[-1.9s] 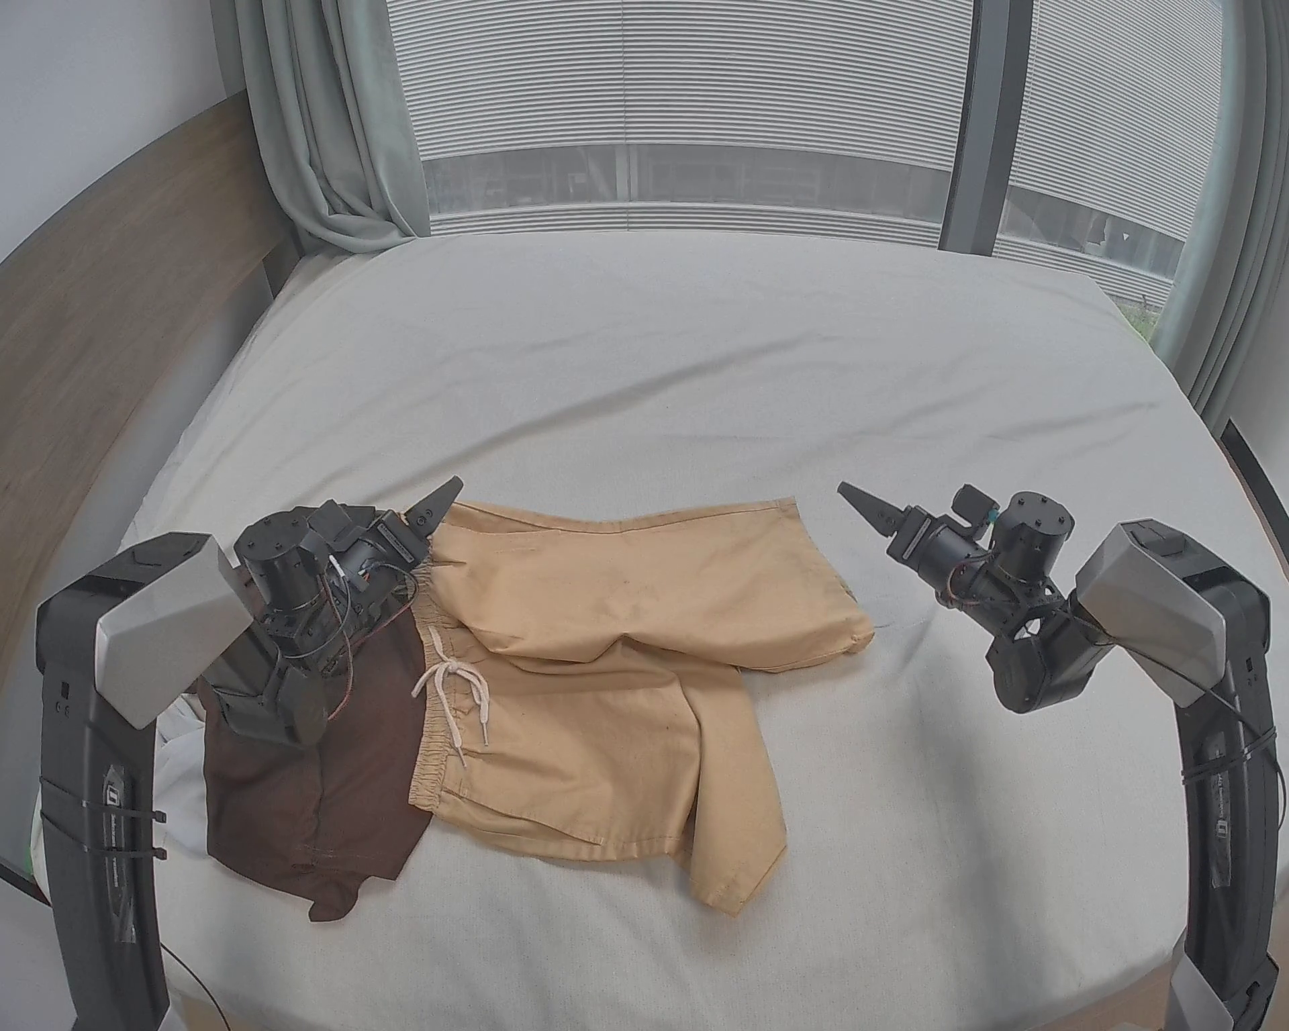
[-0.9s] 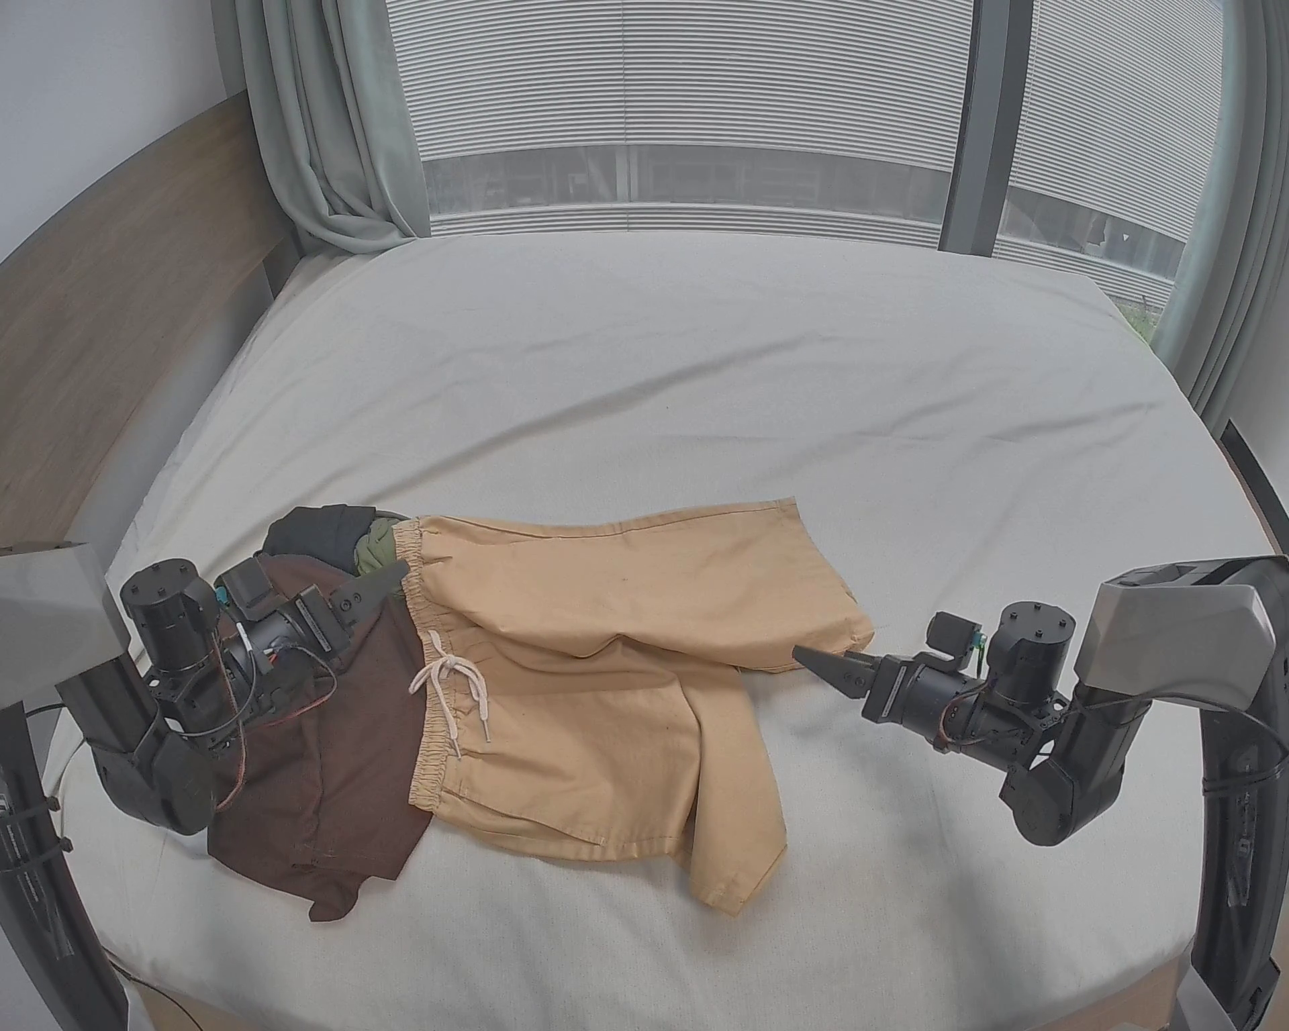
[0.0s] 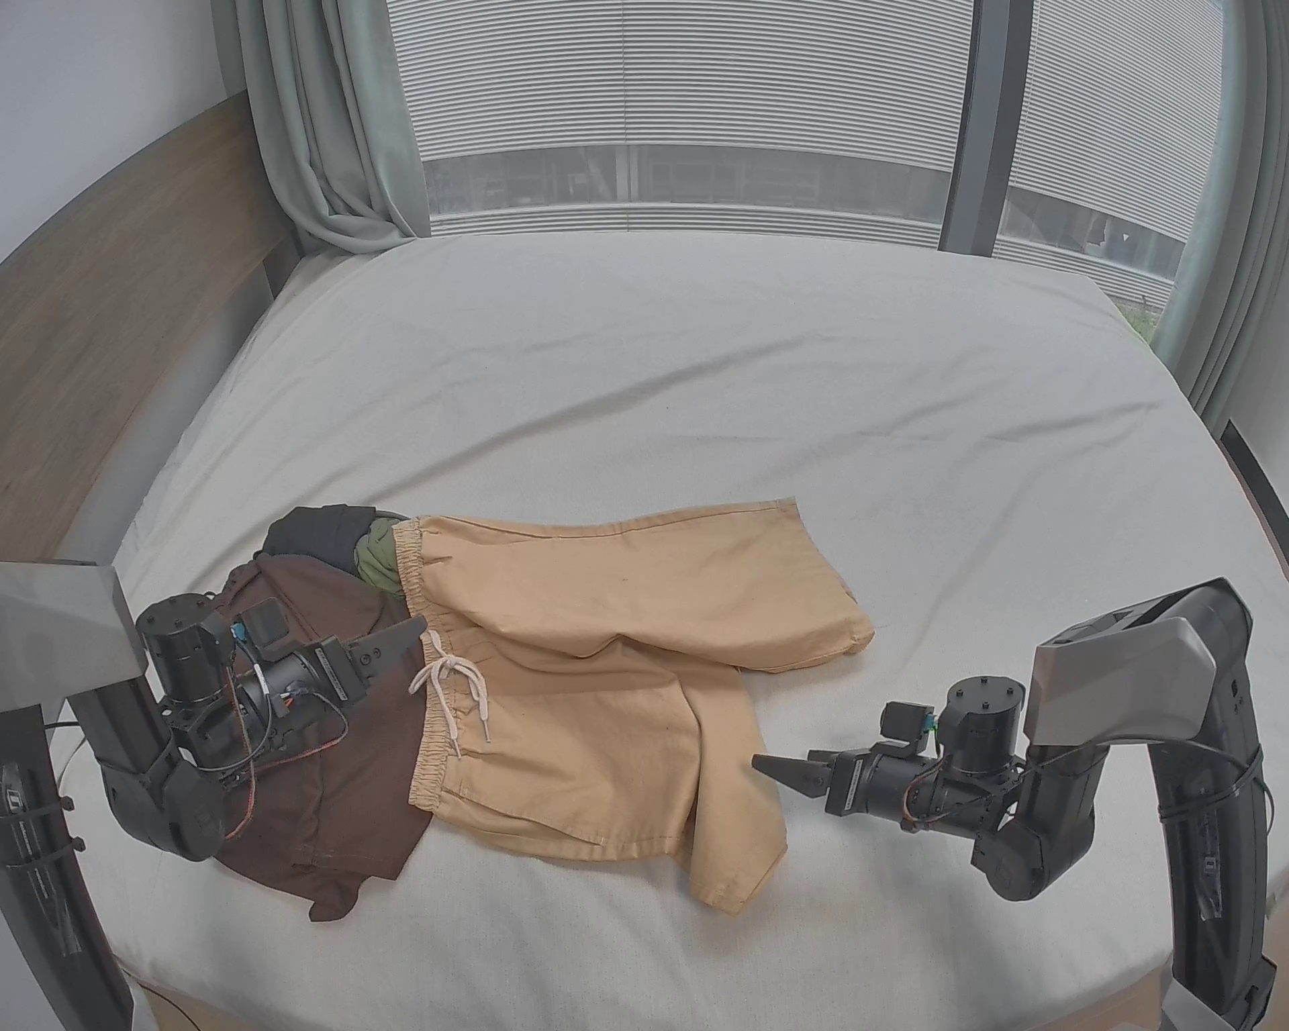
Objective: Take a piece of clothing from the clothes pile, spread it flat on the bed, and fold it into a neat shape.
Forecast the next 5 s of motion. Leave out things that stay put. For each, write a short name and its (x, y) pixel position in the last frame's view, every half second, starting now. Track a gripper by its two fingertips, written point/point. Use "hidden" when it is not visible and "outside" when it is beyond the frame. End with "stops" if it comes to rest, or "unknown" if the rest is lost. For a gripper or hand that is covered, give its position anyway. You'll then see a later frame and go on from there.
robot's left gripper: (365, 636)/(419, 620) (365, 636)/(419, 620) (365, 636)/(419, 621) (368, 639)/(422, 625) (369, 641)/(423, 626) (369, 645)/(423, 630) (372, 655)/(428, 645) stops
robot's right gripper: (760, 752)/(814, 747) (733, 817)/(789, 812) (708, 825)/(758, 833) (719, 733)/(766, 748) (753, 718)/(780, 729) (824, 684)/(826, 685) (861, 675)/(863, 675) (834, 761)/(837, 761) (808, 815)/(815, 814) (790, 765)/(848, 775) (788, 715)/(840, 740)

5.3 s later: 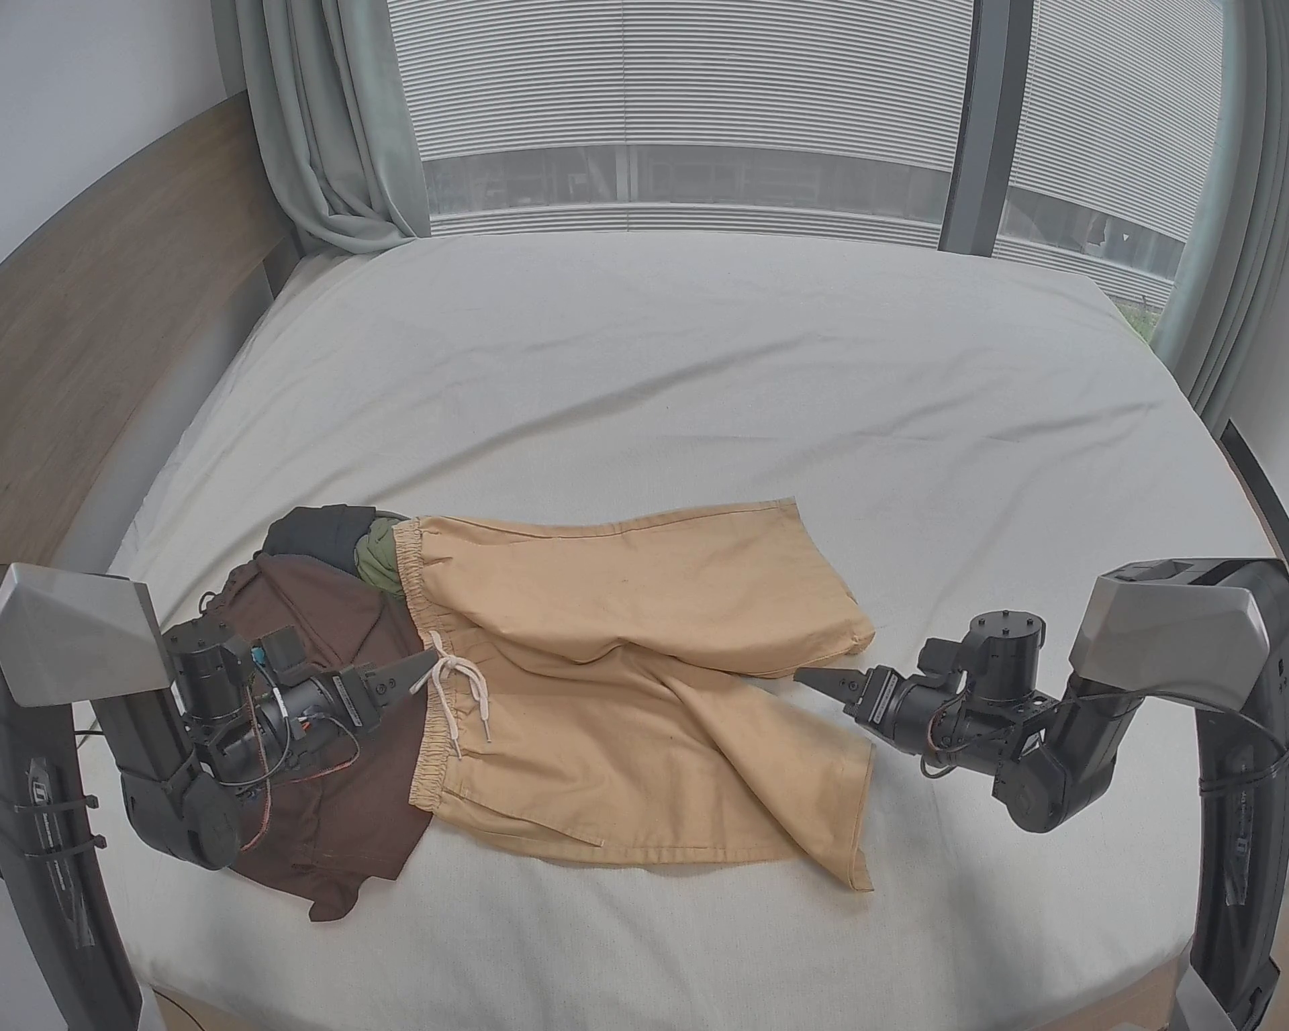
robot's left gripper: (375, 663)/(431, 653) (376, 666)/(433, 659) (376, 667)/(434, 659) (376, 667)/(434, 659) (376, 667)/(434, 660) (379, 675)/(438, 669) (384, 702)/(440, 696) (390, 731)/(445, 724) (400, 762)/(457, 755) (415, 784)/(473, 778) (442, 784)/(448, 783)
robot's right gripper: (801, 671)/(849, 702) (825, 723)/(882, 750) (805, 730)/(863, 759) (801, 691)/(856, 723) (837, 663)/(840, 665) (860, 649)/(863, 651) (842, 634)/(886, 657) (864, 599)/(914, 629) (863, 594)/(914, 623) (862, 592)/(913, 622) (859, 613)/(913, 636)

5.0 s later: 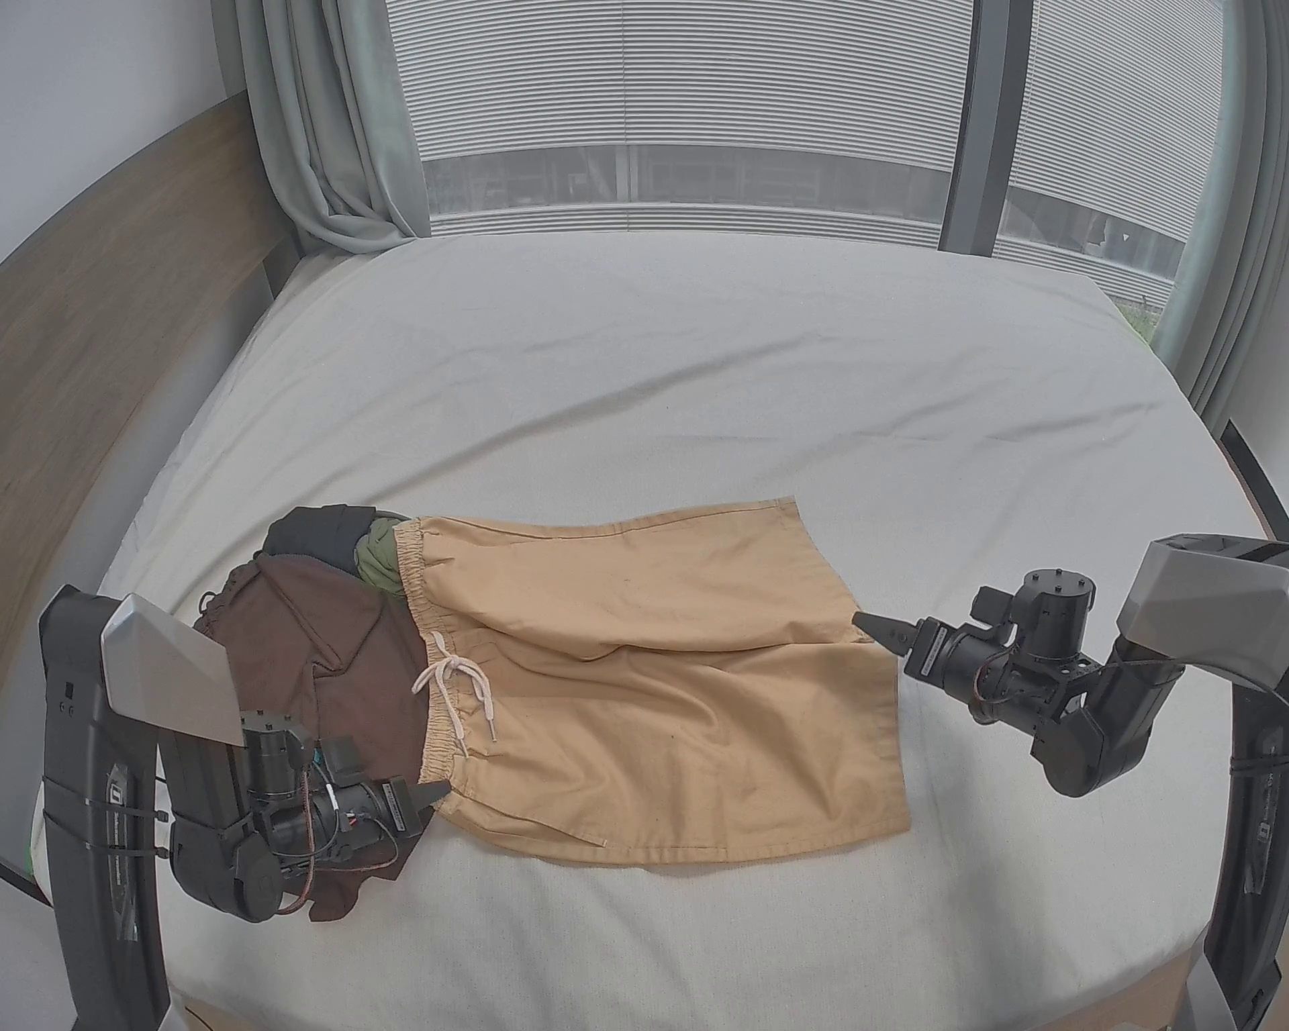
tan drawstring shorts: (647, 687) (647, 687) (647, 687) (647, 687) (647, 687) (646, 687) (646, 687) (645, 687) (644, 687) (646, 703) (652, 722)
robot's left gripper: (442, 784)/(448, 783) (441, 783)/(446, 783) (441, 783)/(445, 782) (440, 782)/(444, 781) (440, 780)/(445, 780) (438, 780)/(443, 779) (435, 778)/(439, 778) (431, 776)/(435, 775) (422, 768)/(427, 767) (409, 810)/(414, 810) (403, 849)/(408, 849)
robot's right gripper: (859, 613)/(913, 636) (860, 739)/(924, 738) (851, 786)/(917, 781) (836, 821)/(900, 816) (869, 818)/(875, 818) (857, 817)/(888, 817) (842, 808)/(898, 816) (869, 810)/(880, 812) (881, 811)/(885, 812) (896, 850)/(900, 850) (905, 877)/(909, 877)

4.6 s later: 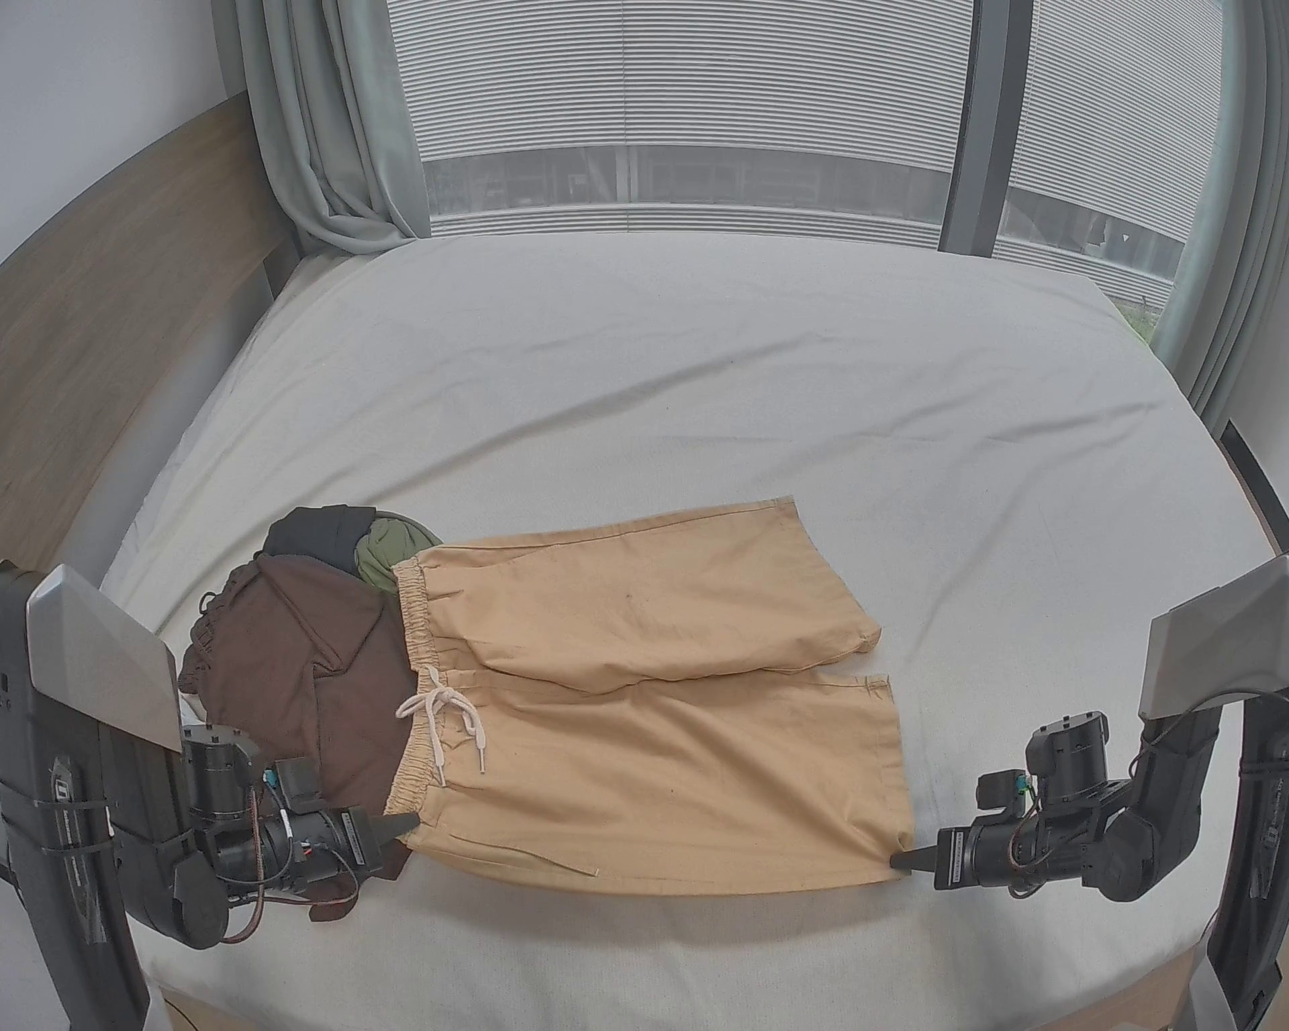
tan drawstring shorts: (647, 707) (653, 725) (656, 727) (656, 718) (652, 689) (651, 674) (652, 659) (652, 647) (650, 640) (647, 633) (643, 629)
robot's left gripper: (407, 815)/(412, 815) (403, 854)/(408, 855) (403, 878)/(408, 879) (408, 836)/(412, 838) (406, 771)/(410, 771) (400, 742)/(405, 741) (396, 721)/(401, 720) (400, 699)/(405, 698) (399, 676)/(403, 674) (392, 654)/(396, 651) (398, 642)/(401, 639)
robot's right gripper: (898, 855)/(902, 855) (907, 882)/(911, 882) (918, 899)/(922, 897) (919, 852)/(923, 851) (923, 753)/(927, 753) (918, 713)/(922, 713) (908, 649)/(911, 650) (900, 565)/(904, 566) (890, 511)/(893, 513) (861, 486)/(865, 488) (823, 496)/(826, 498)

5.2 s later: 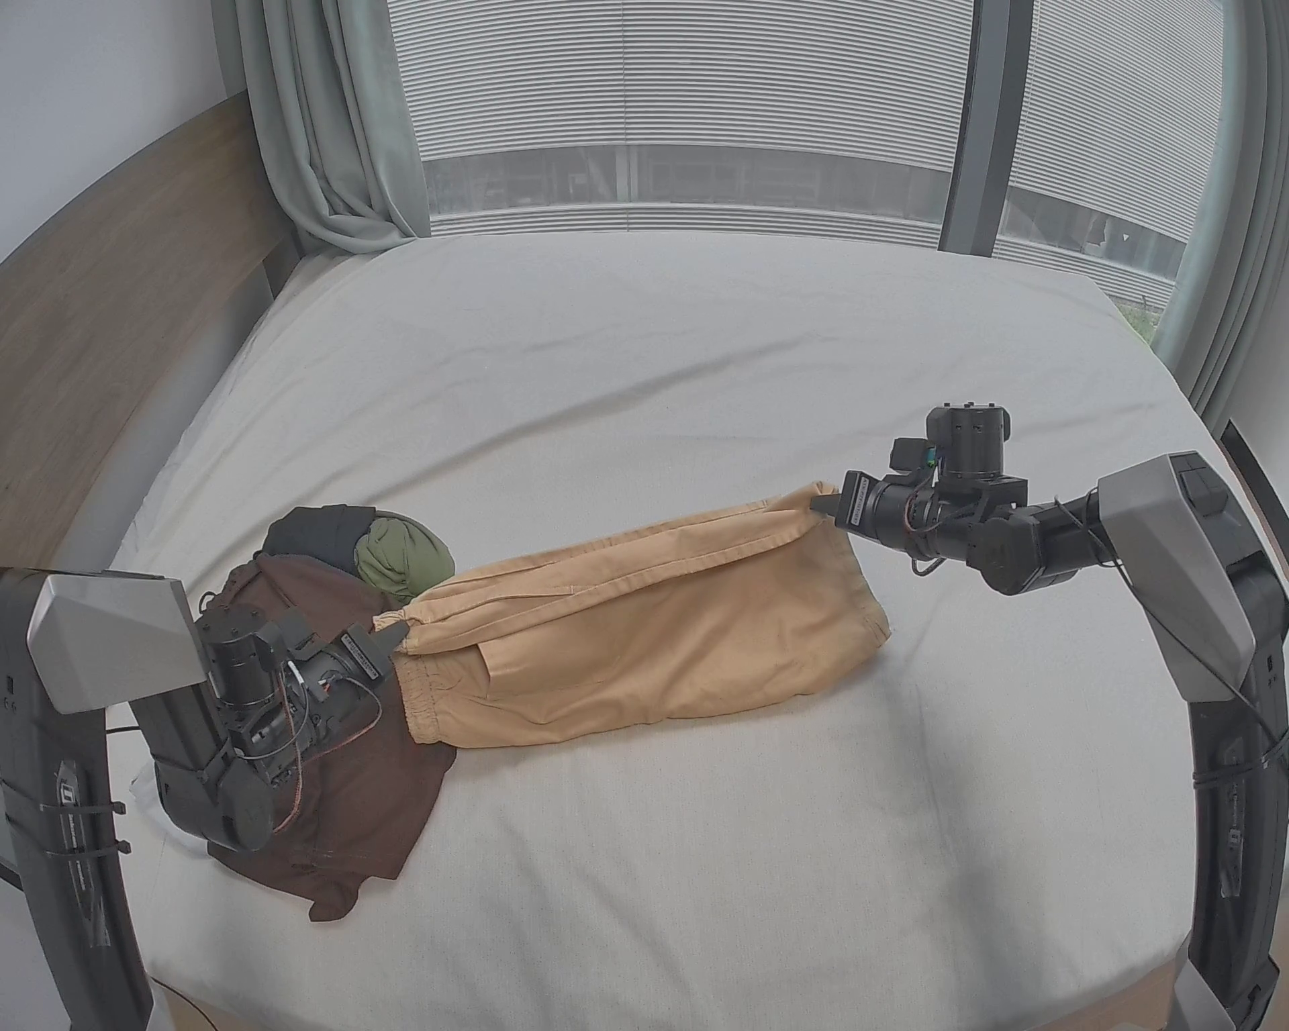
robot's left gripper: (397, 627)/(401, 624) (385, 630)/(389, 626) (356, 630)/(401, 587) (354, 603)/(400, 559) (352, 597)/(409, 566) (350, 610)/(409, 582) (352, 618)/(411, 590) (351, 620)/(409, 591) (351, 620)/(409, 592) (352, 624)/(410, 595) (354, 631)/(412, 603)
robot's right gripper: (816, 500)/(820, 501) (807, 505)/(814, 507) (786, 483)/(844, 513) (803, 550)/(860, 578) (806, 612)/(860, 635) (781, 653)/(837, 674) (754, 674)/(810, 696) (723, 661)/(776, 686) (709, 646)/(760, 673) (737, 663)/(740, 665) (756, 684)/(759, 685)

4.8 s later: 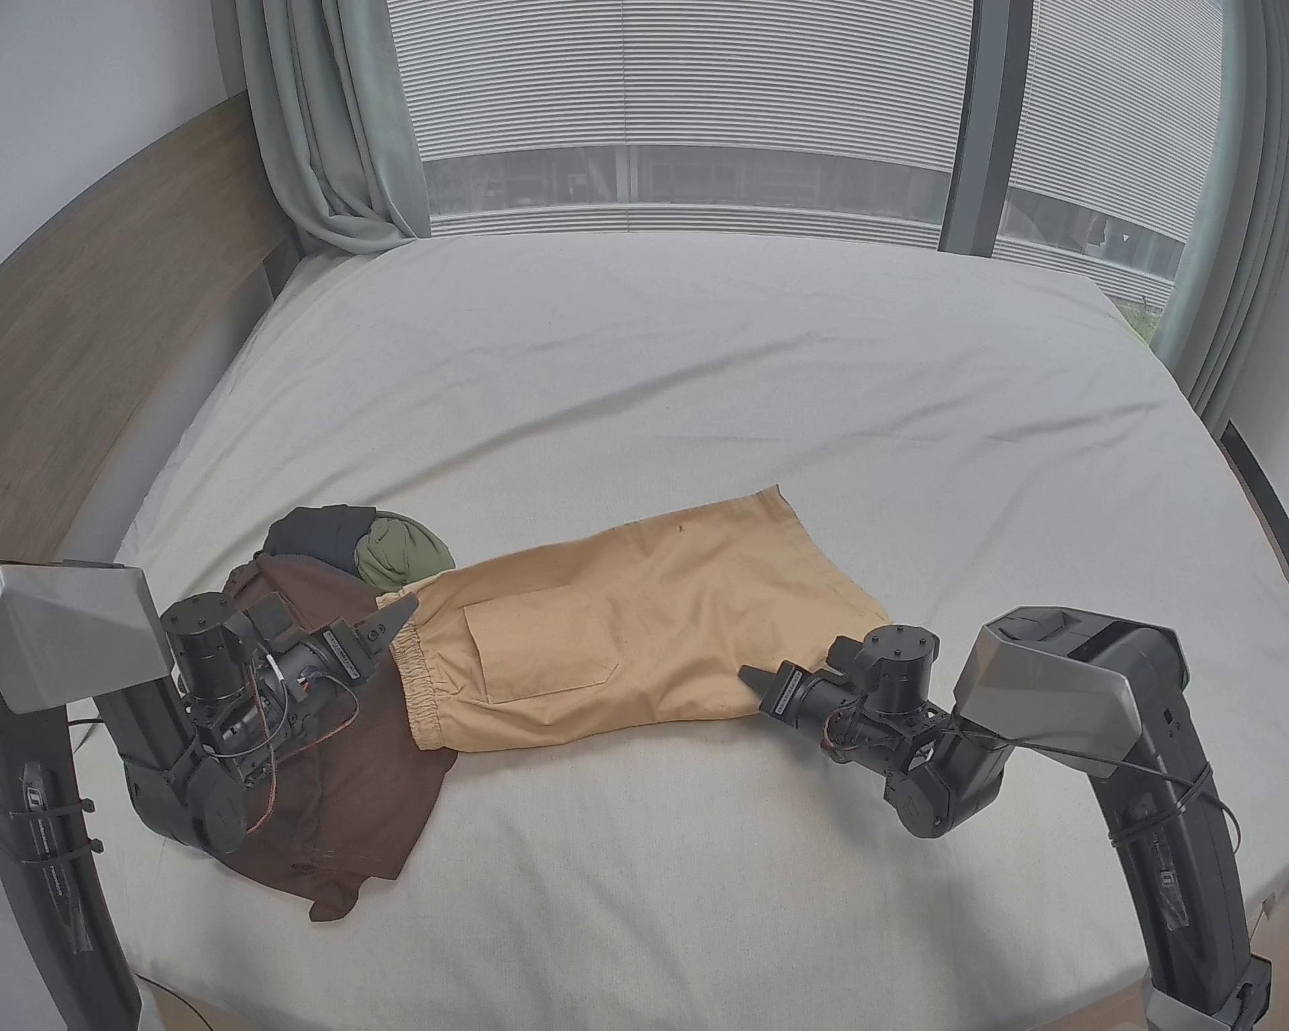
tan drawstring shorts: (638, 630) (667, 666) (698, 707) (725, 744) (742, 766) stops
robot's left gripper: (354, 627)/(411, 599) (355, 637)/(413, 608) (356, 645)/(413, 617) (373, 662)/(431, 637) (403, 698)/(462, 691) (424, 728)/(478, 726) (437, 757)/(491, 756) (456, 793)/(511, 792) (481, 791)/(538, 788) (502, 771)/(562, 765) (522, 760)/(580, 751)
robot's right gripper: (746, 667)/(749, 668) (775, 717)/(778, 718) (817, 772)/(820, 773) (847, 822)/(851, 822) (853, 835)/(861, 836) (831, 919)/(902, 902) (793, 936)/(858, 901) (810, 845)/(870, 816) stops

